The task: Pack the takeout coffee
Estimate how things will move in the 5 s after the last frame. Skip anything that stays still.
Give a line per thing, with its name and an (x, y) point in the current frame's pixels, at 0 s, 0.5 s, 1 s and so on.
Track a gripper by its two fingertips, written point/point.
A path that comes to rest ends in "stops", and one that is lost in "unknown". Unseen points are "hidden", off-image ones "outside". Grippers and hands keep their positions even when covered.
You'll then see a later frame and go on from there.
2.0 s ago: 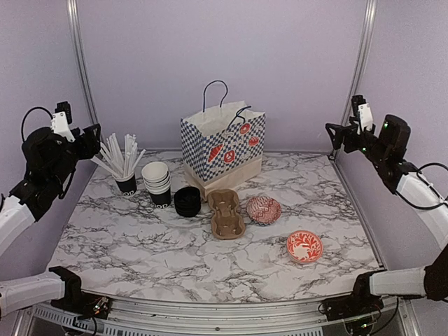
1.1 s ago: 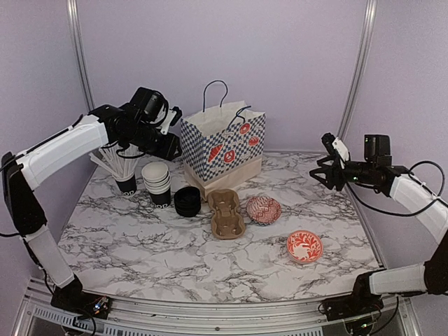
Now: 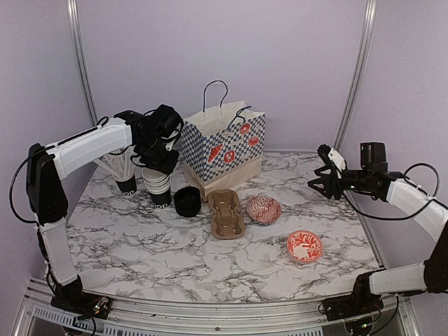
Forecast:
black paper coffee cup: (157, 181) (158, 181) (153, 167) (191, 171) (212, 208) (212, 232) (211, 249) stops
robot's left gripper: (162, 168)/(171, 171) (165, 174)/(165, 174) (160, 160)/(160, 160) (192, 149)/(192, 150) (224, 235)/(224, 235) (221, 257)/(221, 258) (219, 228)/(226, 243) (190, 189)/(202, 197) (190, 191)/(200, 197) (191, 199)/(197, 202) (194, 197)/(196, 198)
robot's right gripper: (308, 184)/(315, 173) (308, 184)/(314, 173) (308, 184)/(314, 173) (308, 184)/(314, 174) (308, 185)/(314, 174) (307, 185)/(313, 174) (307, 186)/(313, 175) (307, 186)/(313, 175) (307, 188)/(312, 178) (306, 192)/(311, 182) (305, 193)/(310, 183)

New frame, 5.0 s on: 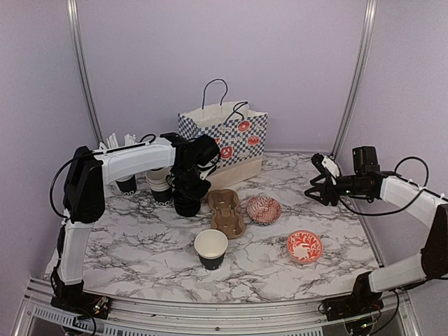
black plastic lid: (187, 197) (206, 151) (216, 149) (222, 137) (222, 136) (224, 136) (223, 131) (227, 130) (230, 130) (232, 132) (232, 136)
robot's left gripper: (194, 197)/(195, 198) (212, 153)/(214, 153) (221, 147)/(222, 147) (227, 134)/(228, 134) (229, 132)/(230, 132) (231, 134)/(232, 134) (227, 129)/(227, 129) (230, 124)/(230, 123) (234, 126)/(234, 126) (237, 128)/(237, 128) (232, 131)/(234, 127)
robot's right gripper: (305, 193)/(310, 183) (299, 163)/(305, 152) (252, 144)/(252, 136) (229, 145)/(229, 139) (231, 139)/(227, 133) (233, 142)/(227, 135) (237, 139)/(233, 129) stops

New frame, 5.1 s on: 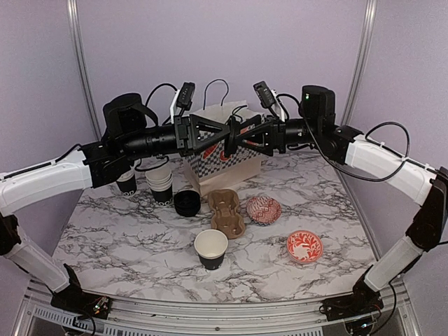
black plastic lid: (232, 136) (228, 174) (222, 218) (218, 229) (216, 234) (214, 237) (212, 240) stops
robot's left gripper: (226, 133)/(228, 129) (181, 172)/(190, 171) (170, 217)/(179, 218) (175, 238)/(184, 238) (185, 239)/(193, 239) (189, 241)/(196, 241) (189, 242)/(197, 242) (186, 243)/(194, 243) (176, 233)/(185, 232) (186, 241)/(194, 240) (191, 242)/(199, 242)
robot's right gripper: (235, 141)/(231, 133) (237, 171)/(235, 156) (229, 227)/(222, 208) (223, 236)/(216, 217) (222, 244)/(215, 225) (219, 245)/(213, 226) (217, 249)/(210, 227) (215, 251)/(206, 225) (225, 250)/(217, 219) (218, 252)/(212, 223) (214, 249)/(209, 222)

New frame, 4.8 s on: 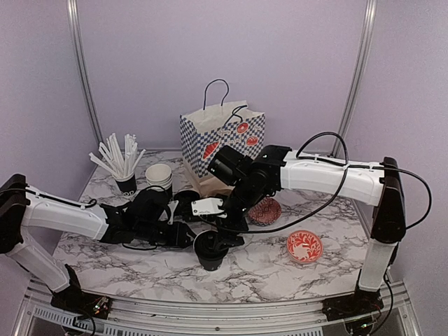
robot's right gripper: (216, 249)/(210, 221) (213, 248)/(208, 221) (210, 241)/(207, 215) (209, 233)/(209, 209) (209, 231)/(210, 207) (209, 231)/(208, 202) (218, 243)/(212, 214) (217, 250)/(210, 222) stops

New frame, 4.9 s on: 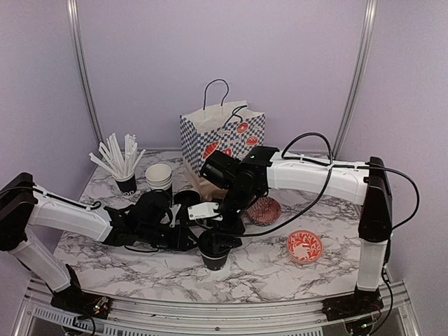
black paper coffee cup: (215, 251) (215, 251) (215, 251) (216, 251) (218, 250) (220, 249) (222, 248) (223, 248) (229, 249) (233, 248) (234, 248)
black plastic lid: (215, 242) (215, 242) (215, 242) (216, 242) (218, 241) (220, 240) (222, 239) (223, 239) (230, 240) (234, 239) (234, 239)
robot's left gripper: (193, 244)/(200, 244) (178, 231)/(187, 228) (190, 241)/(198, 237) (196, 246)/(203, 243) (200, 247)/(205, 245) (204, 245)/(206, 244) (207, 244)/(208, 243) (207, 242)/(209, 241) (200, 247)/(207, 245) (196, 239)/(205, 237) (210, 247)/(217, 245)
robot's right gripper: (216, 253)/(210, 227) (220, 237)/(217, 211) (245, 220)/(248, 213) (235, 233)/(236, 229) (232, 241)/(232, 238) (233, 240)/(234, 239) (236, 240)/(238, 241) (236, 240)/(238, 240) (235, 219)/(238, 212) (236, 221)/(237, 208) (247, 221)/(250, 215)

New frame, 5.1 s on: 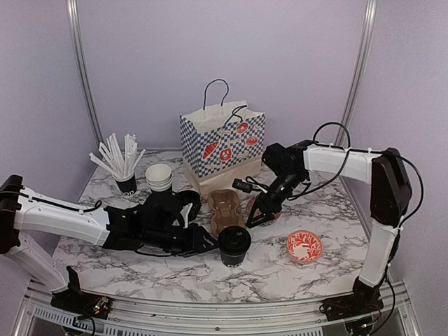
black paper coffee cup: (234, 248) (234, 248) (236, 248) (237, 248) (238, 248) (238, 248) (236, 245) (256, 232) (313, 190) (327, 196) (327, 198)
black plastic lid: (234, 239) (235, 239) (237, 239) (238, 239) (239, 239) (239, 239) (236, 238) (257, 222) (314, 181) (328, 187) (330, 190)
robot's left gripper: (211, 248)/(218, 246) (214, 249)/(220, 248) (220, 250)/(225, 248) (223, 252)/(226, 250) (219, 234)/(227, 233) (184, 202)/(197, 201) (181, 208)/(194, 208) (181, 207)/(194, 207) (183, 210)/(196, 210) (174, 190)/(187, 190) (173, 169)/(184, 171)
robot's right gripper: (249, 226)/(251, 220) (248, 230)/(249, 226) (248, 232)/(249, 229) (247, 231)/(249, 228) (252, 219)/(253, 207) (245, 248)/(237, 220) (241, 247)/(235, 226) (257, 221)/(256, 203) (313, 177)/(322, 168) (325, 191)/(337, 184) (323, 191)/(338, 182)

